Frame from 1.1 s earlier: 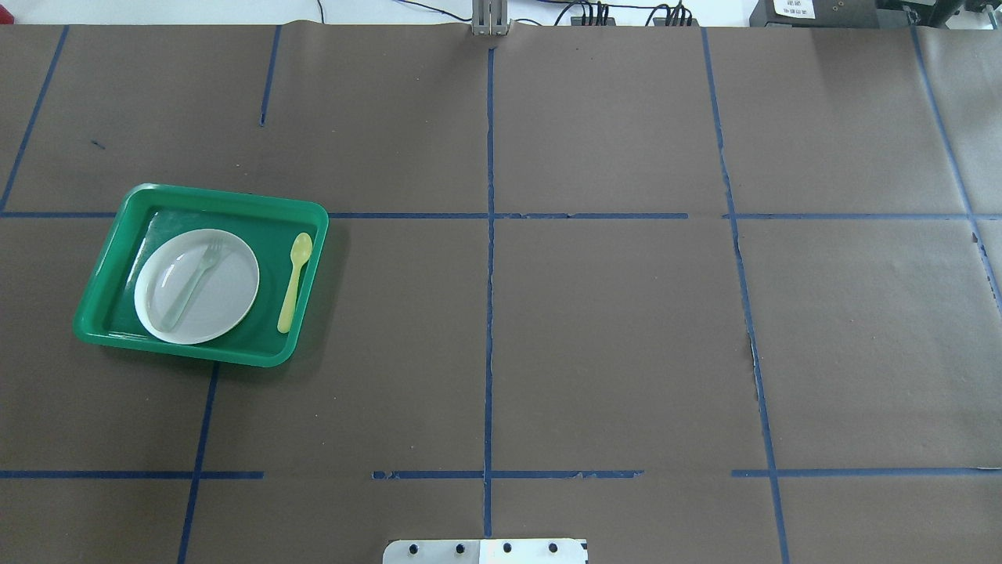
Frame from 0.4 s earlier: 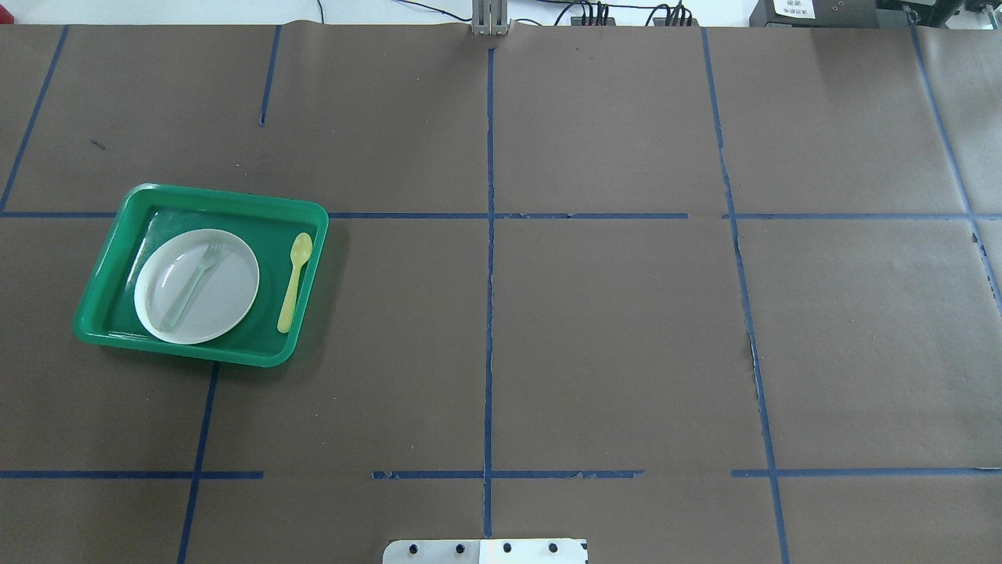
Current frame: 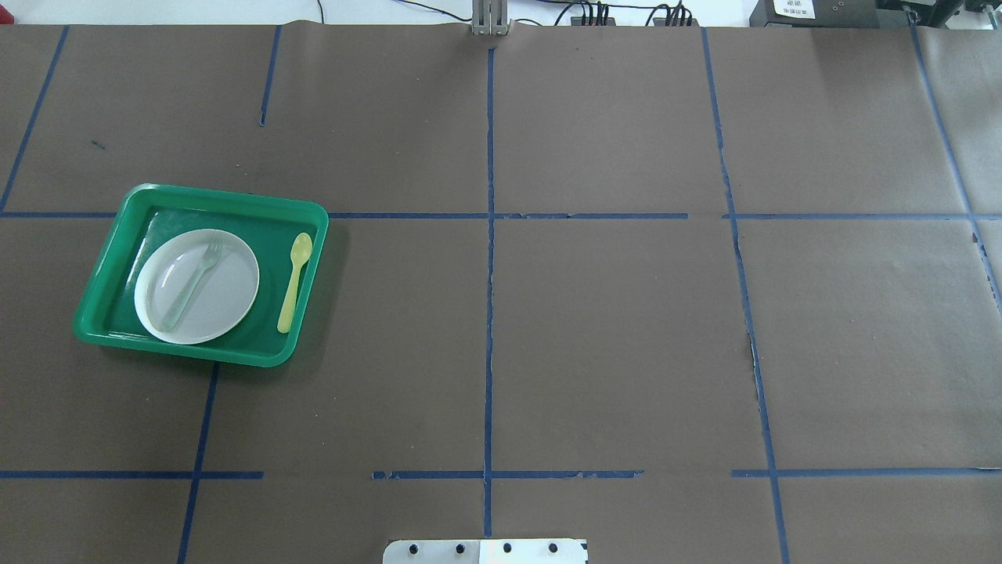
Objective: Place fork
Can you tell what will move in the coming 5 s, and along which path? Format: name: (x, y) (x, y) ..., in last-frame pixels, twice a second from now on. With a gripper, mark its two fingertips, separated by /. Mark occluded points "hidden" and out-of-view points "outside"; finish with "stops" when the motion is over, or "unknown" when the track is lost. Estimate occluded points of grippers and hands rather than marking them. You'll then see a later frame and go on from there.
pale green plastic fork: (193, 284) (193, 284) (193, 284) (193, 284) (193, 284) (193, 284) (193, 284) (193, 284) (193, 283) (185, 270) (148, 238)
robot's left gripper: outside outside (29, 211)/(82, 234) (129, 242)/(178, 263) (160, 275)/(208, 296) (158, 287)/(204, 305) (162, 293)/(199, 307) (166, 296)/(196, 308) (176, 300)/(188, 304) (173, 290)/(185, 295) (131, 262)/(143, 265)

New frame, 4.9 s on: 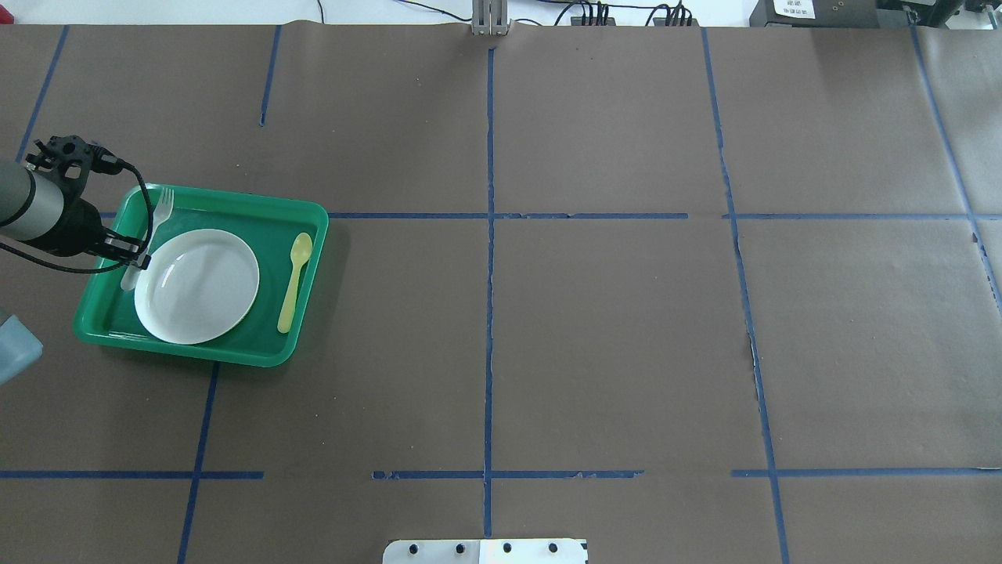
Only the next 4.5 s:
pale green plastic fork: (149, 237) (138, 253) (131, 262) stops
robot's left gripper: (134, 261)/(147, 264) (120, 278)/(133, 280) (115, 284)/(128, 286) (108, 285)/(121, 287) (100, 283)/(126, 286) (50, 251)/(107, 255) outside outside outside outside

